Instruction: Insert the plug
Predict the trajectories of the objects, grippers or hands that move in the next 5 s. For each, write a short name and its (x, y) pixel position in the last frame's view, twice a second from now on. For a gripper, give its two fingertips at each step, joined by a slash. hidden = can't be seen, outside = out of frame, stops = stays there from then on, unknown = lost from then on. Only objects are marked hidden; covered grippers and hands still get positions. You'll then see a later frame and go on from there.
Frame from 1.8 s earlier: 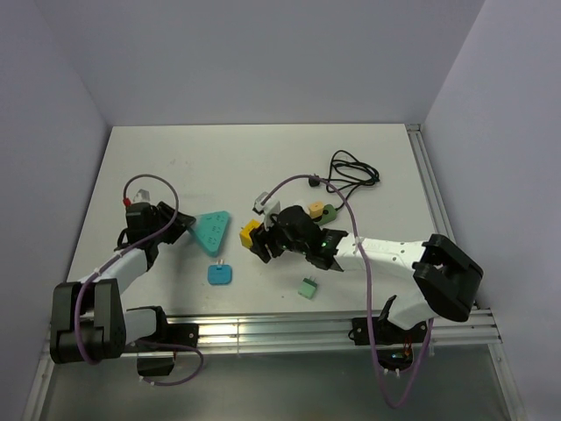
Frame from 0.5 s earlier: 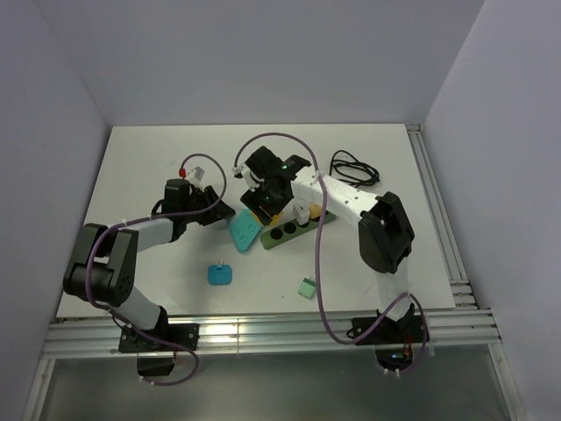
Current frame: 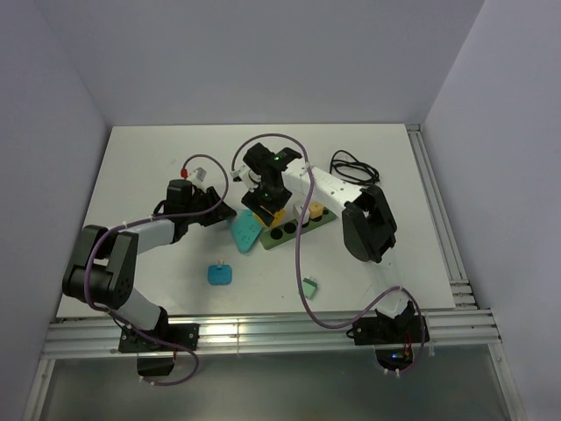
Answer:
teal triangular power strip: (247, 228) (245, 228) (247, 227) (248, 226) (248, 225) (248, 223) (248, 221) (248, 219) (249, 217) (251, 214) (257, 215)
yellow cube adapter: (271, 215) (268, 216) (270, 216) (270, 215) (269, 213) (269, 211) (269, 210) (269, 209) (270, 207) (272, 204) (276, 204)
robot's left gripper: (226, 216)/(234, 213) (225, 216)/(233, 213) (226, 214)/(234, 212) (228, 212)/(237, 211) (228, 210)/(237, 209) (229, 208)/(238, 207) (229, 206)/(239, 205) (231, 204)/(240, 204) (233, 200)/(243, 199) (234, 198)/(244, 198) (243, 202)/(252, 201)
robot's right gripper: (268, 225)/(279, 211) (266, 226)/(277, 212) (267, 226)/(277, 212) (268, 225)/(278, 211) (265, 222)/(276, 208) (266, 221)/(277, 208) (265, 220)/(276, 206) (264, 220)/(276, 207) (265, 217)/(277, 204) (266, 216)/(278, 203) (266, 211)/(283, 196)

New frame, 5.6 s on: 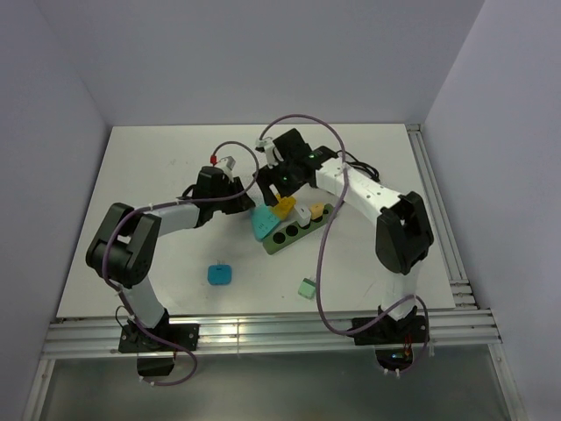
teal triangular power strip: (266, 219) (260, 217) (258, 215) (255, 214) stops
yellow cube adapter: (282, 206) (277, 202) (274, 202) stops
robot's left gripper: (246, 206)/(253, 205) (241, 204)/(246, 203) (240, 202)/(243, 201) (239, 203)/(242, 202) (218, 223)/(236, 217) (203, 216)/(227, 209) (196, 240)/(222, 229) (203, 262)/(231, 251) (205, 258)/(232, 248) stops
robot's right gripper: (266, 203)/(285, 190) (282, 188)/(282, 188) (274, 200)/(274, 200) (280, 199)/(280, 199) (302, 227)/(302, 226) (303, 249)/(315, 245) (286, 259)/(309, 252) (288, 256)/(315, 252) (293, 273)/(316, 278) (296, 278)/(320, 286) (298, 285)/(314, 291)

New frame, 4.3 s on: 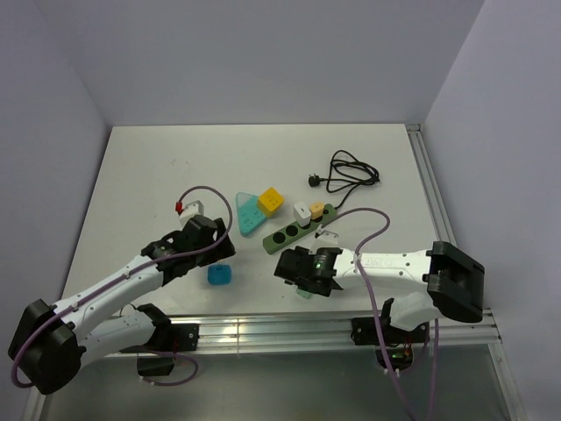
small light green plug: (306, 289) (304, 289) hidden (276, 267) (271, 266) (269, 265) hidden hidden (266, 246) stops
robot's left gripper: (205, 256)/(232, 246) (205, 256)/(232, 247) (210, 255)/(237, 247) (226, 247)/(252, 241) (245, 253)/(268, 249) (258, 259)/(275, 256) (266, 264)/(272, 263) (267, 262)/(272, 261) (262, 245)/(267, 243) stops
robot's right gripper: (294, 278)/(317, 285) (296, 283)/(319, 291) (291, 279)/(304, 283) (273, 271)/(285, 267) (267, 270)/(278, 261) (264, 269)/(275, 259) (261, 271)/(271, 261) (260, 272)/(274, 258) (265, 269)/(282, 252) (267, 261)/(284, 244) (259, 258)/(276, 243)

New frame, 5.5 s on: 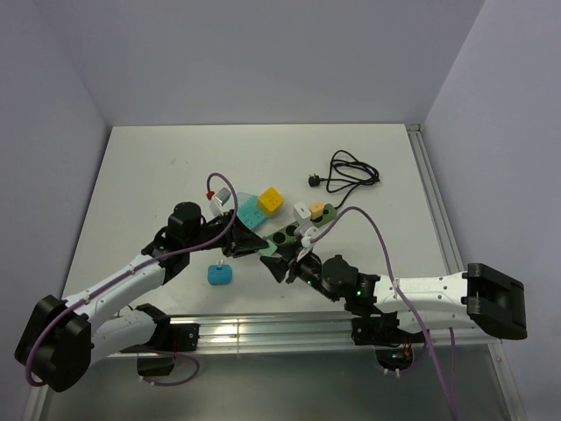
small light green plug: (267, 248) (262, 245) (251, 224) (244, 231) (251, 219) (256, 220) (258, 223) (258, 224) (260, 223) stops
robot's left gripper: (265, 247)/(267, 244) (242, 236)/(253, 226) (226, 215)/(239, 201) (228, 196)/(240, 181) (236, 194)/(245, 181) (240, 188)/(245, 181) (245, 192)/(249, 186) (245, 192)/(249, 187) (246, 191)/(249, 187) (246, 192)/(249, 188) (251, 198)/(255, 194)
robot's right gripper: (261, 256)/(271, 246) (259, 255)/(270, 245) (247, 231)/(259, 223) (244, 240)/(255, 232) (247, 225)/(258, 216) (254, 226)/(264, 218) (254, 230)/(264, 221) (253, 231)/(264, 223) (255, 230)/(266, 222) stops

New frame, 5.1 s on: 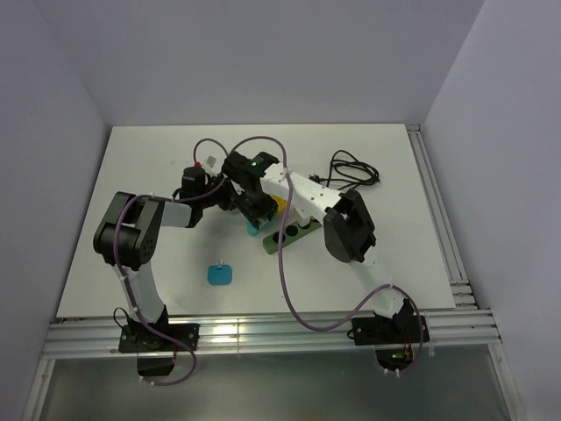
robot's left gripper: (252, 198)/(255, 194) (254, 202)/(257, 198) (255, 207)/(258, 203) (254, 206)/(257, 203) (256, 203)/(259, 199) (259, 203)/(262, 200) stops
robot's right gripper: (258, 228)/(269, 220) (259, 224)/(269, 216) (258, 221)/(269, 213) (260, 217)/(271, 209) (261, 212)/(272, 205) stops

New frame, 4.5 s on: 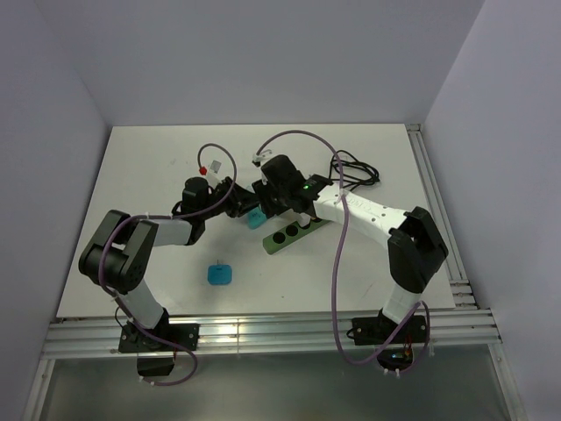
robot's left gripper: (262, 203)/(264, 199) (261, 203)/(264, 200) (263, 215)/(266, 211) (255, 216)/(259, 210) (235, 209)/(242, 199) (235, 202)/(243, 190) (231, 216)/(241, 203) (239, 210)/(255, 214) (244, 210)/(264, 216) (256, 206)/(264, 212) (258, 214)/(263, 221)
robot's right gripper: (264, 208)/(276, 202) (263, 208)/(275, 202) (259, 194)/(272, 188) (261, 192)/(273, 186) (260, 194)/(272, 188) (253, 203)/(265, 198) (263, 200)/(275, 194) (257, 192)/(270, 188) (252, 199)/(265, 196) (251, 205)/(263, 202) (252, 213)/(265, 210)

